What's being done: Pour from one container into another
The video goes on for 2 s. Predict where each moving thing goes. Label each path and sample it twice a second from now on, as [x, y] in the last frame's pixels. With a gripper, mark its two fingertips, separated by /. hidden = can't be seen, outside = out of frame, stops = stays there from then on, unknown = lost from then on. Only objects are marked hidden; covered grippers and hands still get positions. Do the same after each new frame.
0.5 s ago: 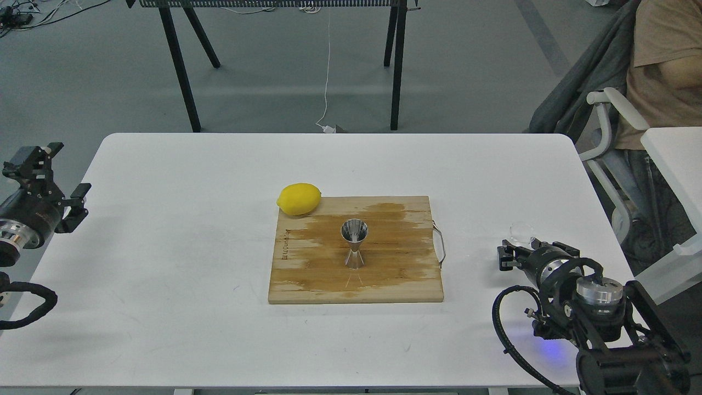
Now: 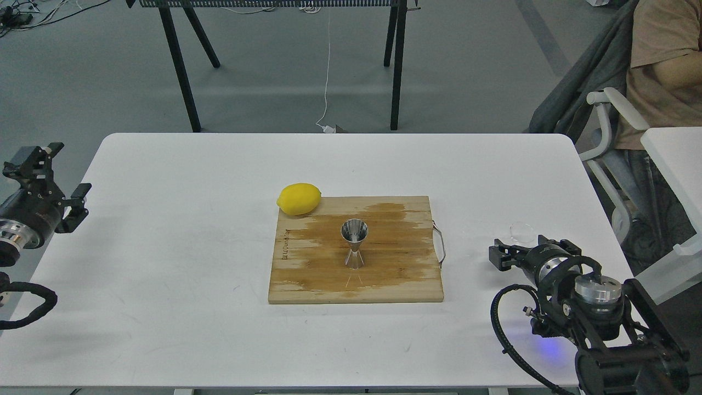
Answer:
robot's left gripper: [59, 146]/[85, 183] [52, 143]/[79, 180] [39, 130]/[69, 168] [13, 114]/[46, 153] unknown
robot's right gripper: [542, 239]/[500, 242] [556, 208]/[510, 216] [604, 130]/[554, 152] [629, 105]/[573, 129] unknown

